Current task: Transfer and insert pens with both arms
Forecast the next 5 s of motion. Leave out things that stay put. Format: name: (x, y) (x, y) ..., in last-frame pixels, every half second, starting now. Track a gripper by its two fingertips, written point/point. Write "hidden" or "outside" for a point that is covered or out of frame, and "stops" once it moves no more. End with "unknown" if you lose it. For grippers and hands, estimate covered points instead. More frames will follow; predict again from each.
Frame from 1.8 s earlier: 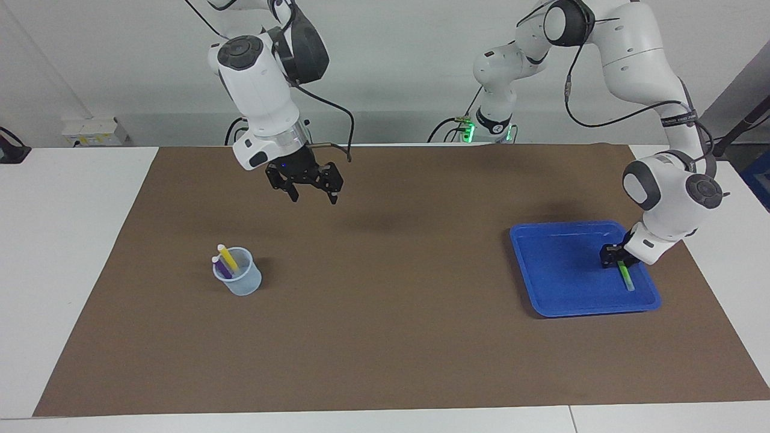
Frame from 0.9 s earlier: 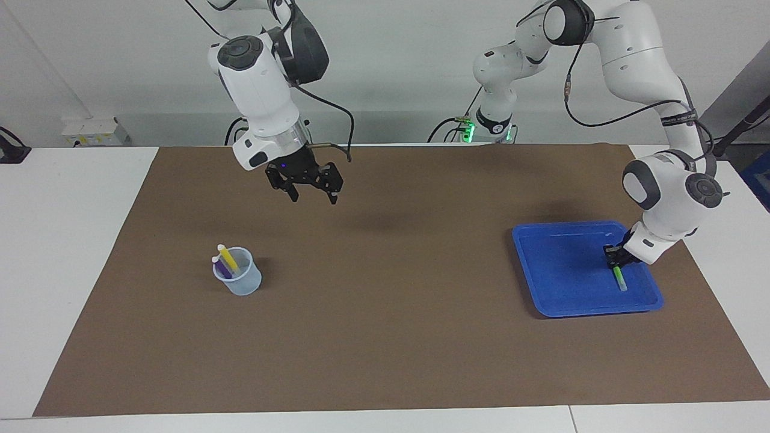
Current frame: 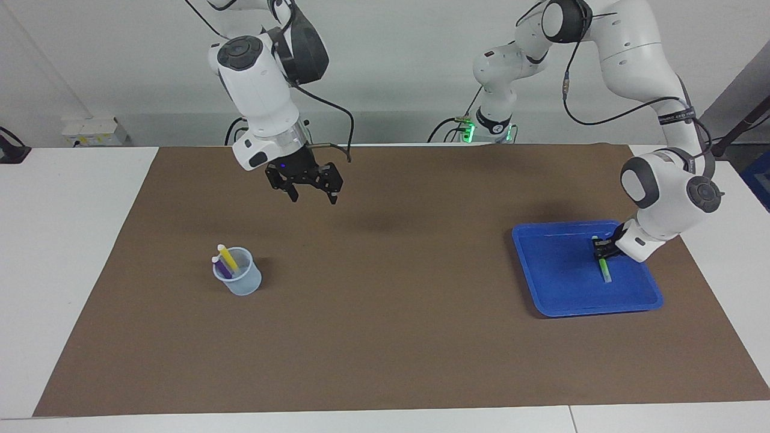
green pen: (602, 260) (574, 260) (548, 254) (517, 240) (468, 232) (433, 236) (416, 231) (410, 226) stops
robot's left gripper: (597, 259)/(603, 259) (565, 262)/(570, 262) (539, 256)/(543, 255) (512, 240)/(515, 236) (457, 235)/(458, 230) (424, 241)/(425, 236) (406, 234)/(407, 229) (407, 228)/(408, 223) stops
robot's right gripper: (297, 199)/(333, 201) (297, 200)/(333, 201) (297, 199)/(333, 202) (309, 200)/(342, 204) (356, 195)/(382, 202) (388, 197)/(410, 207) (393, 196)/(413, 206) (383, 206)/(402, 215) stops

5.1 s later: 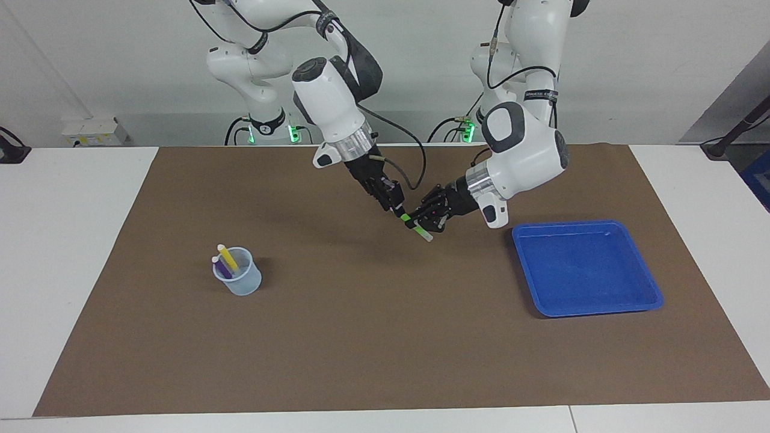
green pen: (411, 224) (411, 224) (411, 224) (410, 223) (404, 226) (375, 224) (328, 206) (286, 198) (225, 215) (222, 237) (226, 248)
robot's left gripper: (407, 227)/(408, 222) (408, 227)/(408, 222) (407, 226)/(408, 221) (408, 227)/(409, 221) (413, 232)/(416, 207) (433, 232)/(439, 209) (459, 230)/(473, 213) (487, 223)/(514, 212) (512, 220)/(551, 218) (529, 206)/(571, 207) (535, 194)/(577, 195)
robot's right gripper: (389, 209)/(401, 215) (391, 210)/(401, 214) (394, 212)/(399, 214) (395, 212)/(400, 214) (394, 213)/(399, 215) (365, 213)/(370, 215) (309, 190)/(316, 192) (228, 180)/(235, 181) (195, 200)/(203, 200) (212, 223)/(220, 223) (212, 234)/(220, 234)

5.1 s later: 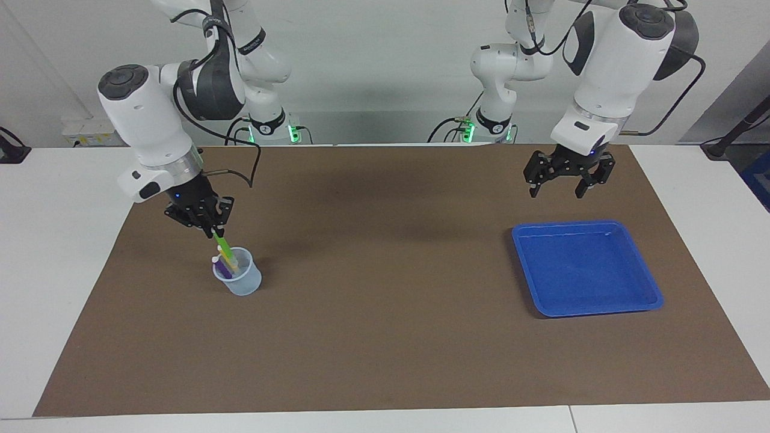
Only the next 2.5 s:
green pen: (226, 250) (230, 255) (238, 262) (236, 267) stops
robot's left gripper: (535, 195)/(577, 195) (551, 197)/(592, 195) (575, 197)/(616, 194) (582, 192)/(623, 189) (583, 182)/(625, 180) (582, 182)/(625, 181)
robot's right gripper: (213, 235)/(221, 235) (222, 244)/(229, 243) (228, 249)/(237, 249) (221, 249)/(244, 248) (213, 237)/(243, 236) (196, 198)/(238, 197)

